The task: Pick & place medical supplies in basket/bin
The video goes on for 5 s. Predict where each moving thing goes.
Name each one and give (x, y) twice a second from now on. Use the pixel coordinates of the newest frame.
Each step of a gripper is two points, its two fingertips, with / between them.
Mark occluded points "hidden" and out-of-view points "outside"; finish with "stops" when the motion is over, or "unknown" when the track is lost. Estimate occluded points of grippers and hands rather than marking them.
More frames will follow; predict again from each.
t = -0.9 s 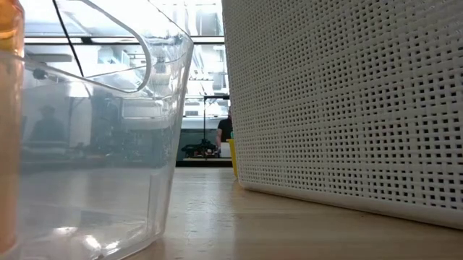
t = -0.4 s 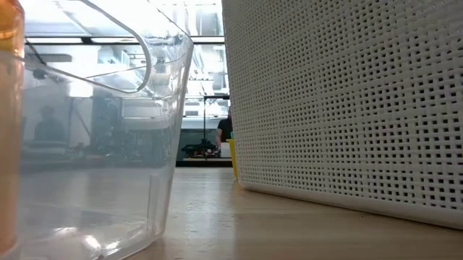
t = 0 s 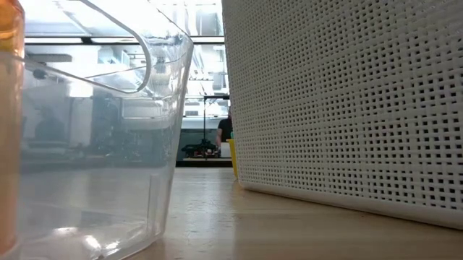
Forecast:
robot's left gripper: outside outside (99, 5)/(99, 5) (106, 45)/(106, 45) (106, 56)/(106, 56) stops
robot's right gripper: (302, 53)/(307, 69) (302, 53)/(307, 69) (302, 54)/(307, 70) (302, 56)/(307, 71) (302, 56)/(307, 71) (302, 56)/(307, 71) (302, 56)/(307, 71) (305, 56)/(310, 70) (332, 44)/(338, 57) (348, 49)/(352, 64) (350, 67)/(353, 82)

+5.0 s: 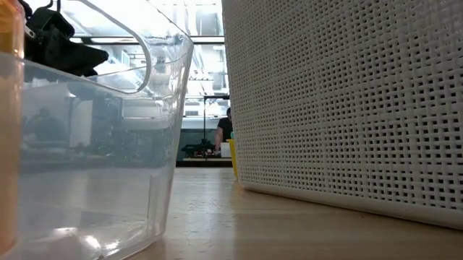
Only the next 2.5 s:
robot's right gripper: (350, 67)/(353, 82) (348, 88)/(350, 103) stops

